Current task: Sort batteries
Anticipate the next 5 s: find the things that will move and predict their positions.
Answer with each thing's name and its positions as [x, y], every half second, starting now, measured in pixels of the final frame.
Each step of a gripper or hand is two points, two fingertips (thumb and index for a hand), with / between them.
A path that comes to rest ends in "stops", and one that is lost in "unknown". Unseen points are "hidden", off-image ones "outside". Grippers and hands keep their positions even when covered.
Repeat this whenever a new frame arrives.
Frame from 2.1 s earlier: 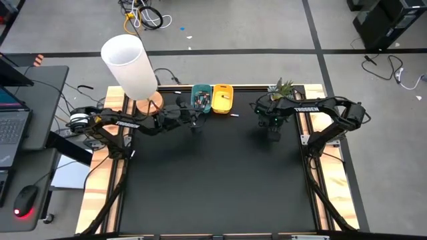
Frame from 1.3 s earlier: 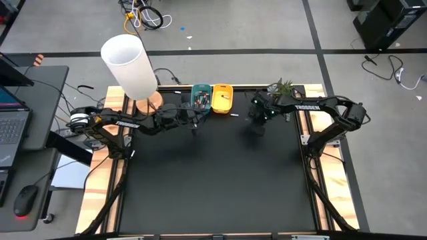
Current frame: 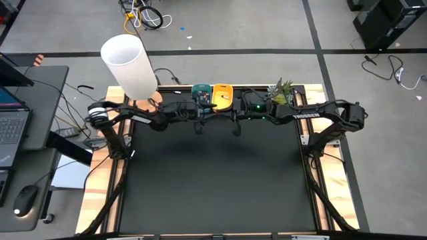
left gripper: [216, 107]/[216, 105] [218, 102]/[218, 99] [220, 96]/[219, 94] [222, 91]/[221, 89] [219, 95]/[218, 92] [215, 99]/[215, 95] [214, 100]/[214, 96] [214, 100]/[214, 96] [213, 100]/[213, 95] [212, 104]/[213, 100] [212, 109]/[213, 105]
right gripper: [218, 113]/[218, 110] [219, 107]/[219, 104] [221, 102]/[221, 99] [222, 97]/[223, 93] [230, 105]/[230, 100] [237, 113]/[237, 107] [235, 116]/[235, 110] [233, 115]/[233, 110] [234, 111]/[234, 108] [227, 106]/[227, 104] [221, 102]/[221, 100]

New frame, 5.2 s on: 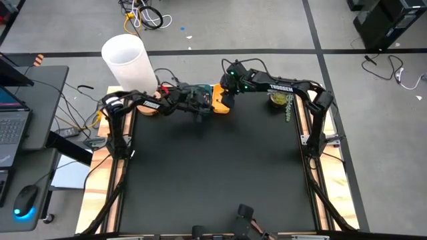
left gripper: [211, 111]/[213, 107] [203, 106]/[204, 102] [195, 101]/[196, 97] [189, 96]/[189, 92] [191, 95]/[190, 91] stops
right gripper: [218, 101]/[218, 98] [219, 101]/[219, 98] [220, 102]/[220, 98] [221, 103]/[221, 98] [223, 102]/[223, 97] [224, 102]/[225, 97] [226, 101]/[226, 96] [227, 101]/[227, 95] stops
hand on the left: outside outside outside [153, 237]/[149, 230] [156, 234]/[151, 226] [161, 232]/[153, 223] [169, 233]/[158, 228] [178, 234]/[163, 233] [185, 234]/[166, 236] [183, 230]/[164, 236] [180, 230]/[162, 236]

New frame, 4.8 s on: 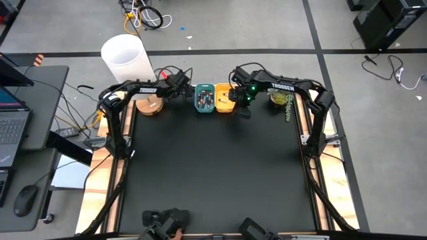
left gripper: [193, 96]/[192, 92] [193, 96]/[192, 92] [197, 99]/[197, 95] [201, 103]/[202, 99] [214, 103]/[214, 99] [222, 103]/[223, 99] [221, 100]/[223, 96] [210, 96]/[212, 93] [198, 101]/[199, 97] [188, 110]/[189, 106] [181, 115]/[183, 111]
right gripper: [229, 100]/[229, 95] [229, 100]/[229, 95] [230, 100]/[230, 95] [231, 100]/[231, 95] [234, 98]/[234, 93] [238, 92]/[238, 87] [235, 87]/[235, 82] [225, 83]/[225, 78] [207, 86]/[206, 82] [199, 97]/[198, 93] [201, 101]/[199, 97]
hand on the left: [180, 229]/[162, 236] [180, 231]/[162, 237] outside outside outside [206, 238]/[202, 232] [201, 236]/[197, 226] [191, 234]/[185, 225] outside outside outside

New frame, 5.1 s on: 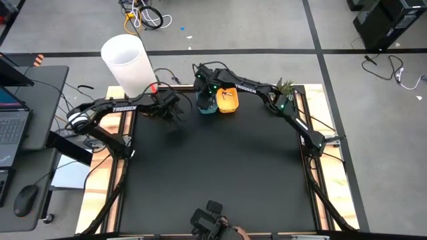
teal battery tray: [207, 99] [207, 99] [207, 99] [207, 99] [207, 99] [207, 99] [207, 99] [207, 99] [198, 106] [191, 117] [194, 126]
left gripper: [180, 116]/[182, 112] [184, 113]/[186, 109] [189, 110]/[189, 106] [186, 113]/[187, 109] [186, 112]/[187, 108] [186, 112]/[187, 108] [192, 103]/[193, 99] [199, 96]/[201, 92] [191, 106]/[194, 103] [186, 119]/[189, 117] [188, 125]/[192, 123]
right gripper: [201, 102]/[199, 98] [201, 103]/[199, 100] [202, 104]/[199, 101] [204, 99]/[201, 97] [205, 100]/[202, 98] [205, 102]/[202, 99] [204, 91]/[202, 88] [216, 79]/[213, 76] [216, 87]/[214, 84] [216, 92]/[214, 88] [210, 105]/[207, 101]
hand on the right: [230, 231]/[223, 220] [230, 227]/[223, 213] [230, 223]/[222, 205] [225, 214]/[212, 203] [226, 211]/[215, 200] [230, 209]/[221, 197] [234, 210]/[225, 201] [257, 220]/[250, 207] [257, 229]/[252, 217] [256, 235]/[251, 225] outside

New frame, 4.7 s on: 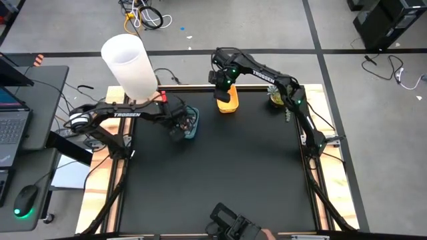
teal battery tray: [188, 123] [197, 129] [194, 126] [192, 125] [193, 126] [195, 128] [196, 129] [197, 127] [197, 126] stops
left gripper: [184, 125]/[188, 123] [191, 126]/[194, 123] [195, 127]/[198, 124] [198, 128]/[202, 125] [199, 129]/[203, 127] [200, 130]/[204, 128] [200, 131]/[204, 129] [202, 130]/[206, 128] [203, 129]/[207, 127] [204, 128]/[208, 126] [203, 124]/[207, 122]
right gripper: [216, 93]/[214, 89] [206, 113]/[203, 109] [217, 102]/[215, 99] [228, 95]/[227, 92] [233, 93]/[232, 90] stops

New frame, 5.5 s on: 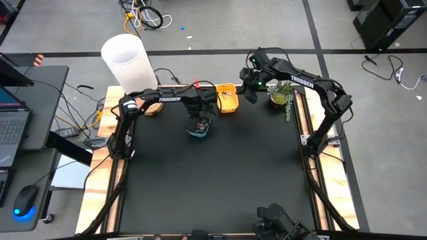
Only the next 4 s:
left gripper: [202, 120]/[206, 119] [202, 120]/[206, 119] [202, 121]/[206, 119] [201, 121]/[205, 119] [203, 120]/[207, 118] [202, 119]/[206, 118] [201, 120]/[205, 118] [204, 117]/[208, 116] [209, 112]/[213, 110]
hand on the left: outside outside [185, 236]/[173, 236] outside [191, 233]/[177, 233] [188, 232]/[175, 232] [185, 234]/[173, 234] [189, 234]/[172, 236] [198, 231]/[171, 237]

